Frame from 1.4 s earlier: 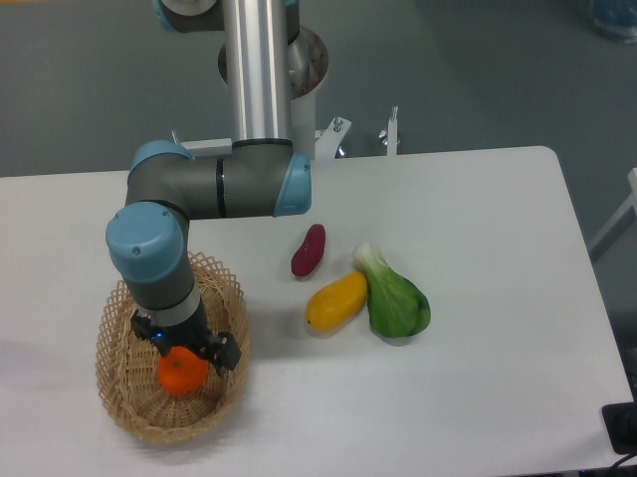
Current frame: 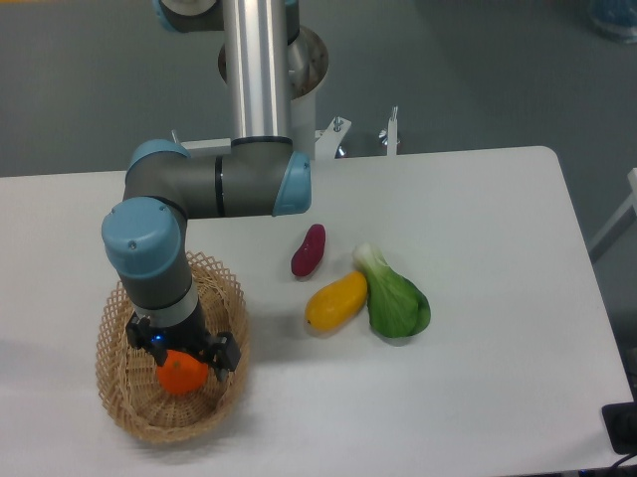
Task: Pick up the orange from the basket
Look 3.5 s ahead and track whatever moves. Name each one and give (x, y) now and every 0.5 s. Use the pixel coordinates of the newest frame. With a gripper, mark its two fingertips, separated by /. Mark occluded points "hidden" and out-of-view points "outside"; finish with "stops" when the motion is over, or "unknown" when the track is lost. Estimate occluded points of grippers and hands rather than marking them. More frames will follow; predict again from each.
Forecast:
orange: (182, 371) (182, 371) (182, 371) (182, 371) (181, 371) (177, 369) (246, 322) (418, 275)
gripper: (222, 375)/(166, 361) (211, 375)/(156, 363) (205, 376)/(152, 362) (206, 379)/(155, 365) (198, 378)/(166, 370) (195, 375)/(162, 367) (265, 324)/(228, 315) (441, 283)/(403, 272)

